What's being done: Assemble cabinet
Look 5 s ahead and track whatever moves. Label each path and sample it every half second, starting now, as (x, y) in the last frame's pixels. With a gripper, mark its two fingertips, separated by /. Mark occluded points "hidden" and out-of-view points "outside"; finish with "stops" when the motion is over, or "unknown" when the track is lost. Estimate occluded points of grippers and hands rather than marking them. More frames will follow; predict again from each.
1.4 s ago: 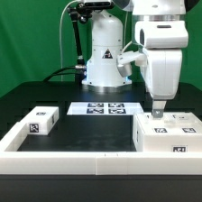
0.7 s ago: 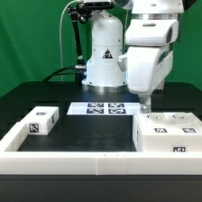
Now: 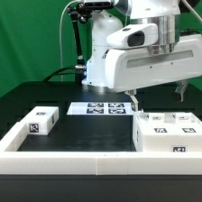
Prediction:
gripper: (139, 111)/(174, 104) (145, 108)/(184, 105) (144, 111)/(184, 107) (144, 117)/(182, 115) (141, 123)/(179, 122) (140, 128)/(177, 127) (143, 130)/(180, 129) (143, 133)/(180, 131) (135, 133)/(173, 132) (142, 134)/(167, 133) (151, 133)/(158, 133)

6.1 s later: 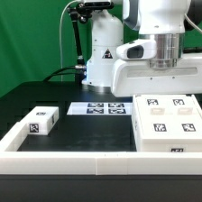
white cabinet body with doors: (170, 125) (170, 120) (170, 117) (169, 116) (169, 115) (169, 113) (169, 116) (170, 120) stops
gripper: (158, 117)/(159, 117) (160, 105)/(160, 105) (161, 97)/(161, 97) (161, 86)/(161, 86) (161, 86)/(161, 86) (163, 80)/(163, 80) (164, 76)/(164, 76) (167, 75)/(167, 75) (150, 76)/(183, 75) (145, 79)/(185, 78) (144, 83)/(183, 82)

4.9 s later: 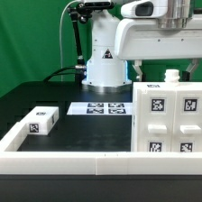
white rectangular cabinet top: (40, 120) (40, 120) (40, 120) (40, 120) (40, 120) (40, 120) (40, 120) (40, 120) (45, 116) (50, 111) (76, 89)
gripper: (144, 83)/(183, 82) (116, 88)/(155, 88) (76, 91)/(114, 91) (39, 93)/(77, 95) (19, 97)/(56, 99) (18, 103)/(54, 104) (17, 111)/(53, 112) (19, 119)/(54, 120) (25, 118)/(50, 118) (29, 114)/(54, 114) (54, 87)/(81, 87)

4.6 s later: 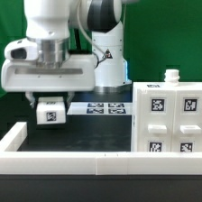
white rectangular cabinet top: (51, 110) (82, 84) (109, 62) (126, 57) (147, 55) (163, 59) (173, 65) (178, 69) (176, 71) (174, 72) (170, 72)
gripper: (35, 108)/(60, 108) (61, 82)/(88, 81) (102, 51)/(132, 52) (103, 53)/(134, 54) (129, 51)/(162, 52) (140, 56)/(174, 58) (151, 61)/(185, 62) (154, 69)/(188, 70) (152, 71)/(186, 72) (152, 71)/(186, 72) (153, 69)/(189, 73)

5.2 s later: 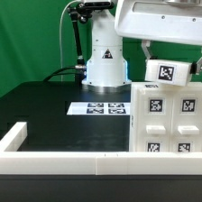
white rectangular cabinet top: (169, 72) (169, 72) (173, 73) stops
gripper: (154, 68)/(190, 74) (162, 68)/(191, 75) (170, 69)/(190, 76) (174, 59)/(198, 66) (176, 54)/outside (170, 51)/outside (179, 53)/outside (186, 54)/outside (195, 57)/(191, 52) (183, 63)/(175, 59) (174, 69)/(169, 64)

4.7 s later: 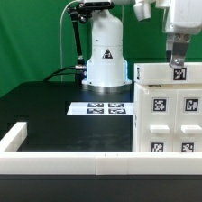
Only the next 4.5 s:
gripper: (175, 68)/(169, 63) (174, 68)/(170, 63) (175, 62)/(169, 59) (171, 73)/(167, 66) (169, 72)/(167, 68) (164, 71)/(173, 69) (158, 70)/(183, 70) (156, 69)/(189, 71) (160, 70)/(195, 73) (168, 70)/(197, 73)

